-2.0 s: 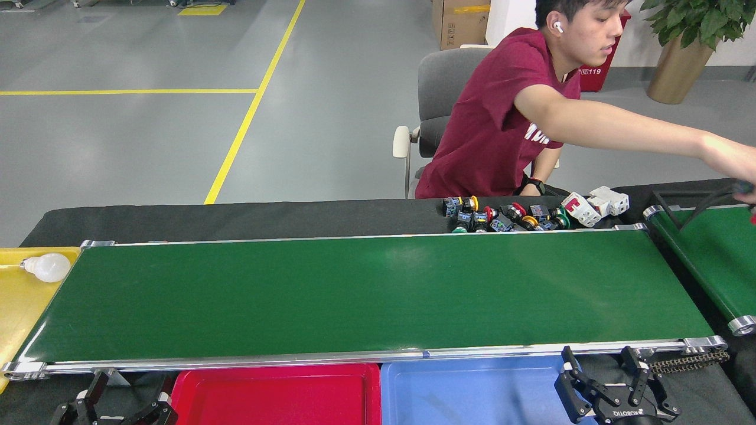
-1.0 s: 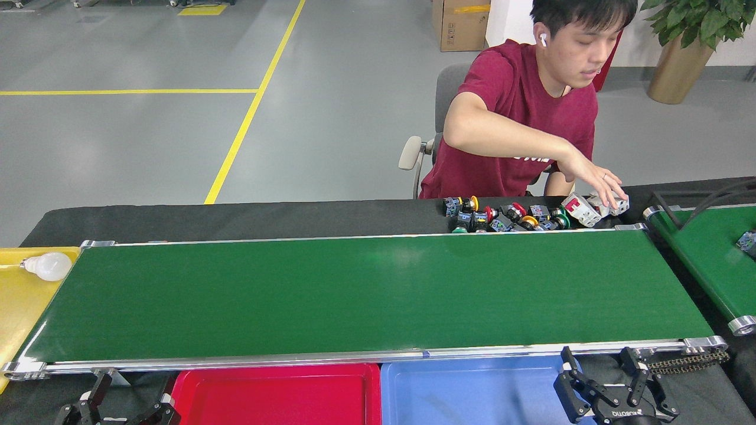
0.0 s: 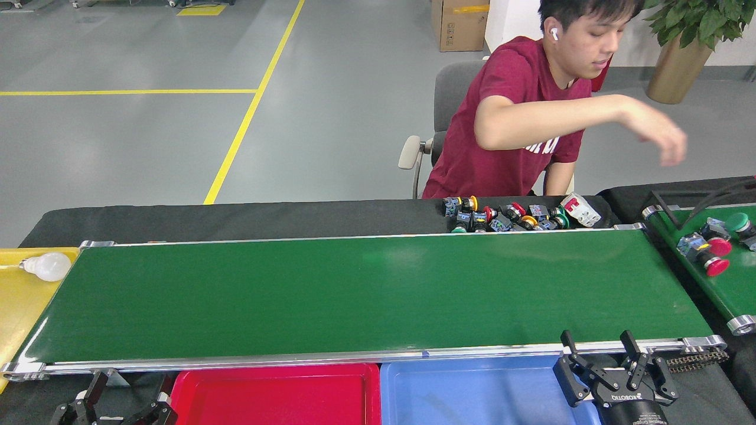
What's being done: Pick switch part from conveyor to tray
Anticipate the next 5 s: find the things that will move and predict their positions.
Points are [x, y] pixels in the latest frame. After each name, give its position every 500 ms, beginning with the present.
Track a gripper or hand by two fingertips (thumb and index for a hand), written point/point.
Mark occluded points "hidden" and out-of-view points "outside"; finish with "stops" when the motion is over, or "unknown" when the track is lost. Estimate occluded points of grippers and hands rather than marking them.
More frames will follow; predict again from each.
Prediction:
red push-button switch: [703, 255] [656, 276] [631, 280] [603, 280] [563, 274] [503, 287] [378, 366] [357, 410] [352, 414] stops
red push-button switch: [716, 237] [686, 240] [652, 249] [627, 251] [606, 253] [583, 253] [562, 253] [541, 254] [517, 255] [491, 255] [471, 256]
green push-button switch: [747, 230] [723, 233] [687, 245] [645, 273] [624, 275] [600, 275] [578, 277] [556, 277] [531, 277] [504, 278] [482, 279]
white circuit breaker: hidden hidden [753, 233] [739, 236] [718, 241] [692, 246] [659, 257] [633, 258] [609, 260] [583, 259] [563, 260]
green push-button switch: [559, 218] [557, 179] [686, 127] hidden hidden [746, 259] [720, 267] [686, 282] [655, 299] [627, 298] [605, 299]
green push-button switch: hidden hidden [580, 179] hidden [750, 210] [731, 216] [715, 231] [697, 248] [663, 278] [633, 280] [611, 281]
green push-button switch: hidden hidden hidden hidden hidden hidden [743, 230] [727, 236] [700, 241] [637, 242] [599, 246]
red push-button switch: hidden hidden hidden hidden hidden hidden [602, 192] [747, 157] hidden [746, 248] [722, 253]
red push-button switch: hidden hidden hidden hidden hidden hidden [533, 220] hidden hidden [749, 226] [731, 232]
white circuit breaker with red lever: [581, 210] [581, 210] [575, 214] [575, 214] [576, 214] [575, 214] [576, 214] [576, 214] [580, 210] [614, 179] hidden
green push-button switch: [462, 224] [462, 224] [462, 224] [462, 224] [466, 224] [472, 223] [482, 221] [496, 221] [497, 223] [491, 222] [489, 221]
red push-button switch: hidden hidden hidden hidden hidden [487, 222] [498, 220] [514, 221] [518, 223] [514, 222] [513, 220]
human hand on the left: [647, 144]/[667, 164] [545, 205]/[555, 218] [559, 183]/[572, 197] outside [462, 197]/[482, 210] [484, 216]/[473, 229] [509, 219]/[494, 231] [526, 223]/[511, 232] [531, 225]/[510, 232] [525, 224]/[504, 231] [524, 220]/[501, 230]
human hand on the right: outside [553, 164]/[555, 181] [683, 118]/[706, 123] outside [612, 155]/[625, 162] [501, 198]/[505, 212] [589, 184]/[605, 187] [714, 163]/[733, 159] [656, 168]/[676, 167] [589, 177]/[614, 182] outside
robot's right gripper: [620, 334]/[565, 334] [621, 334]/[566, 334] [655, 310]/[602, 302] [629, 280]/[590, 274] [566, 280]/[564, 280] [508, 278]/[504, 279] [371, 370]/[354, 387] [389, 369]/[350, 406] [566, 278]/[517, 283] [595, 368]/[543, 370] [575, 303]/[525, 303]

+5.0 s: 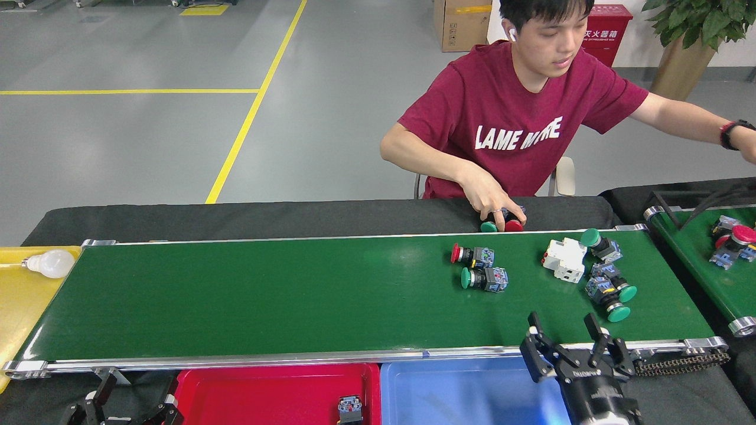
red push-button switch: [472, 256] [454, 257] [439, 249] [426, 247] [400, 248] [378, 248] [352, 249] [324, 251] [300, 253] [276, 252] [259, 249]
green push-button switch: [484, 279] [464, 278] [442, 267] [426, 263] [389, 306] [339, 398] [310, 407] [302, 411] stops
white circuit breaker: [565, 260] [546, 261] [527, 262] [504, 262] [477, 262] [454, 262] [429, 262] [399, 262] [374, 263] [350, 264] [329, 264]
green push-button switch: [607, 299] [586, 301] [565, 303] [541, 302] [512, 302] [488, 302] [459, 302] [429, 302] [401, 302] [374, 303] [350, 304]
green push-button switch: [613, 281] [593, 284] [573, 285] [549, 285] [522, 284] [497, 284] [469, 284] [439, 284] [413, 285] [387, 286] [364, 286]
green push-button switch: [601, 246] [583, 248] [563, 249] [542, 249] [515, 248] [492, 249] [466, 249] [437, 249] [411, 249] [386, 250] [365, 250]
red push-button switch: [728, 250] [671, 273] [646, 284] [622, 285] [595, 284] [571, 284] [544, 284] [514, 283] [486, 282] [461, 282] [440, 281]
yellow push-button switch: hidden [730, 242] [677, 264] [638, 265] [612, 266] [589, 266] [562, 265] [533, 264] [506, 263] [482, 266] [460, 265]
red push-button switch: [734, 231] [707, 239] [676, 251] [651, 263] [625, 263] [601, 263] [575, 263] [546, 261] [519, 260] [494, 260] [472, 259]
white circuit breaker with red lever: hidden [752, 237] [737, 243] [715, 244] [692, 252] [662, 266] [636, 267] [605, 264] [578, 263] [554, 263] [531, 263]
green push-button switch: [489, 221] hidden hidden hidden [740, 256] [709, 258] [658, 247] [619, 240] [593, 240] [568, 240] [546, 241]
yellow push-button switch: hidden hidden hidden hidden [744, 226] [716, 228] [697, 235] [665, 241] [642, 248] [620, 250] [598, 252]
red push-button switch: [513, 220] hidden hidden hidden hidden [754, 259] [733, 253] [665, 270] [626, 279] [601, 280] [578, 280]
human hand on the left: [524, 220]/[501, 230] outside [684, 120]/[721, 116] [550, 152]/[570, 148] [470, 197]/[463, 205] [461, 197]/[454, 205] [459, 196]/[452, 205] [451, 196]/[444, 205] stops
human hand on the right: outside [542, 198]/[548, 207] [535, 191]/[536, 201] [532, 191]/[533, 202] [530, 195]/[533, 204] [534, 194]/[536, 204] [527, 193]/[530, 203] [516, 192]/[519, 202] stops
robot's left gripper: [115, 376]/[173, 379] [115, 372]/[173, 375] [116, 368]/[174, 371] [116, 370]/[174, 372] [116, 371]/[174, 373] [116, 371]/[174, 374] [173, 324]/[225, 334] [310, 270]/[357, 285] [291, 259]/[335, 267] [258, 250]/[302, 255] [245, 240]/[288, 243]
robot's right gripper: [582, 312]/[532, 312] [495, 276]/[450, 280] [464, 256]/[436, 260] [425, 259]/[424, 259] [383, 310]/[380, 312] [363, 360]/[325, 401] [480, 271]/[435, 287] [589, 334]/[536, 336] [560, 346]/[508, 351] [532, 325]/[481, 331] [474, 275]/[429, 279]

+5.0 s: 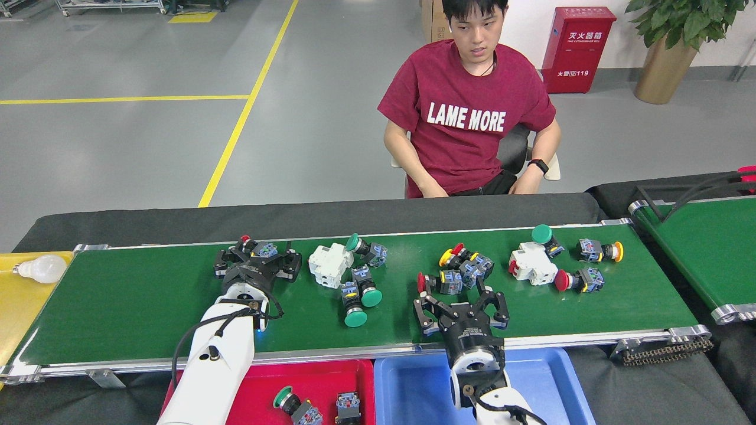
red push-button switch: [259, 249] [257, 246] [249, 249] [266, 318] [274, 384] hidden hidden hidden hidden hidden hidden
white circuit breaker: [331, 264] [315, 264] [302, 263] [280, 264] [263, 263] [241, 264] [215, 265] [185, 268] [162, 267] [144, 266] [124, 266]
green push-button switch: [352, 305] [333, 304] [311, 304] [284, 306] [264, 307] [241, 308] [212, 309] [181, 312] [162, 303] [161, 302] [194, 399]
green push-button switch: [366, 286] [348, 286] [326, 287] [300, 289] [282, 288] [260, 289] [232, 290] [201, 293] [185, 280] [176, 273] [160, 266]
green push-button switch: [366, 250] [350, 250] [333, 250] [310, 251] [294, 251] [273, 252] [247, 253] [217, 256] [197, 245] [181, 242] [160, 241]
red push-button switch: [441, 282] [431, 270] [405, 261] [380, 346] [337, 417] hidden hidden hidden hidden hidden hidden
yellow push-button switch: [462, 266] [442, 262] [417, 255] [393, 336] [347, 413] hidden hidden hidden hidden hidden hidden
red push-button switch: [474, 260] [459, 257] [441, 258] [417, 261] [402, 263] [380, 263] [354, 264] [326, 266] [303, 268] [284, 268] [262, 268]
white circuit breaker with red lever: [533, 263] [516, 265] [496, 267] [472, 269] [456, 272] [435, 273] [408, 273] [378, 274] [355, 274] [336, 274] [313, 275]
green push-button switch: [548, 241] [531, 243] [512, 244] [489, 245] [475, 248] [454, 249] [428, 249] [399, 249] [376, 250] [357, 250] [335, 252]
yellow push-button switch: [600, 251] [584, 253] [565, 255] [544, 257] [531, 260] [511, 261] [483, 261] [454, 261] [431, 261] [413, 262] [392, 263]
red push-button switch: [580, 280] [562, 283] [541, 284] [517, 286] [502, 289] [480, 291] [453, 291] [423, 292] [398, 292] [378, 293] [355, 294]
human hand on the right: [510, 191]/[514, 202] [515, 192]/[519, 203] [516, 192]/[520, 203] [517, 192]/[521, 203] [526, 194]/[529, 204] [526, 193]/[530, 204] [524, 193]/[527, 203] [518, 192]/[521, 203] [514, 192]/[518, 202] [520, 192]/[523, 203] [523, 192]/[527, 203]
robot's left gripper: [245, 241]/[289, 245] [256, 242]/[272, 243] [257, 246]/[259, 246] [261, 303]/[265, 306] [254, 378]/[290, 421] [157, 379]/[209, 393] [160, 332]/[211, 340] [167, 313]/[214, 317] [141, 291]/[189, 291] [169, 298]/[169, 298] [174, 388]/[219, 417]
robot's right gripper: [476, 279]/[430, 284] [456, 267]/[424, 271] [413, 263]/[412, 263] [402, 318]/[398, 320] [354, 411]/outside [363, 394]/outside [508, 289]/[461, 294] [575, 334]/[522, 333] [572, 343]/[519, 345] [559, 322]/[507, 323] [562, 326]/[509, 327]

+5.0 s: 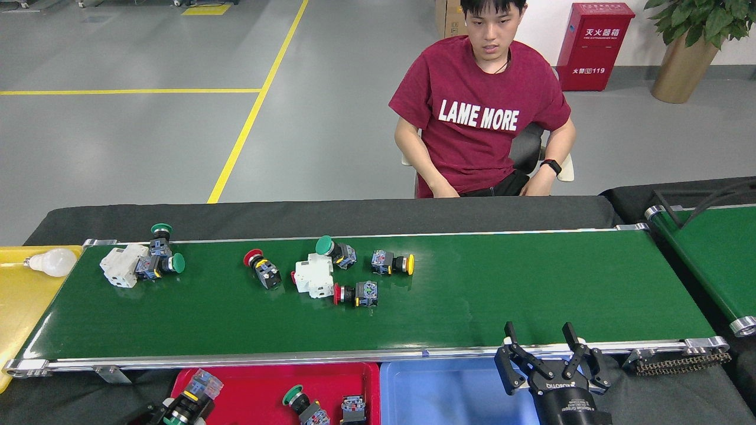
white circuit breaker: [124, 266] [99, 267] [74, 272] [32, 296] [14, 305] [8, 308] stops
green push-button switch: [193, 399] [276, 417] [277, 417] [275, 418] [272, 418] [273, 418] [275, 418] [283, 418] stops
green push-button switch: [161, 266] [136, 267] [110, 268] [83, 271] [51, 278] [30, 289] [27, 291] stops
green push-button switch: [161, 241] [137, 243] [113, 245] [86, 246] [54, 257] [46, 270] stops
red push-button switch: [262, 268] [237, 270] [212, 271] [185, 272] [157, 273] [175, 288] [209, 368] [233, 404] stops
white circuit breaker with red lever: [313, 275] [289, 276] [262, 279] [234, 280] [213, 267] [220, 271] [208, 277] [185, 279] [161, 280] [135, 281] [109, 284]
green push-button switch: [335, 251] [312, 254] [286, 254] [259, 256] [243, 255] [243, 250] [226, 250] [203, 251] [180, 252] [155, 253] [128, 255]
yellow push-button switch: [392, 263] [368, 264] [343, 266] [316, 267] [290, 269] [275, 270] [256, 271] [234, 272] [211, 273] [185, 275] [159, 276]
red push-button switch: [356, 294] [329, 296] [303, 297] [275, 298] [246, 300] [228, 303] [221, 310] [200, 313] [175, 314] [147, 315] [136, 315]
robot's left gripper: [174, 387]/[218, 416] [148, 393]/[200, 405] [142, 320]/[197, 325] [155, 289]/[203, 291] [144, 270]/[185, 266] [179, 272]/[179, 272] [210, 362]/[234, 382] [171, 373]/[218, 399] [112, 379]/[165, 391] [90, 311]/[136, 323] [140, 311]/[148, 313]
robot's right gripper: [561, 326]/[509, 326] [595, 336]/[542, 337] stops

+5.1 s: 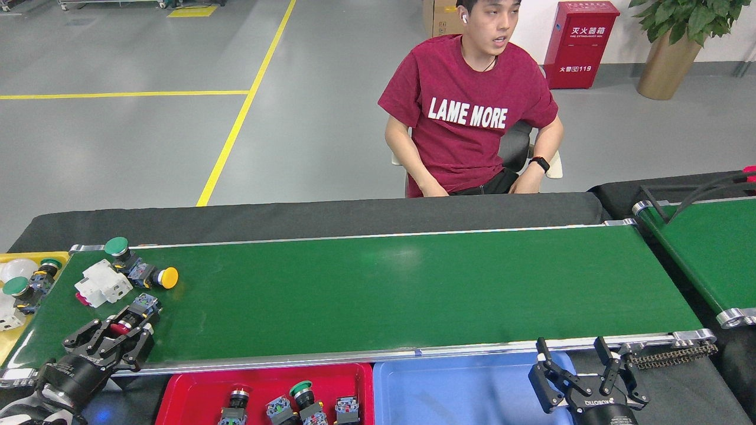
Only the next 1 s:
white circuit breaker with red lever: [103, 284] [82, 283] [62, 282]
green push-button switch: [122, 255] [102, 255] [84, 255]
yellow push-button switch: [154, 276] [134, 276] [114, 276]
red push-button switch: [135, 315] [187, 386] hidden
robot's left gripper: [146, 312]/[148, 312] [182, 372]/[207, 395] [172, 383]/[217, 408]

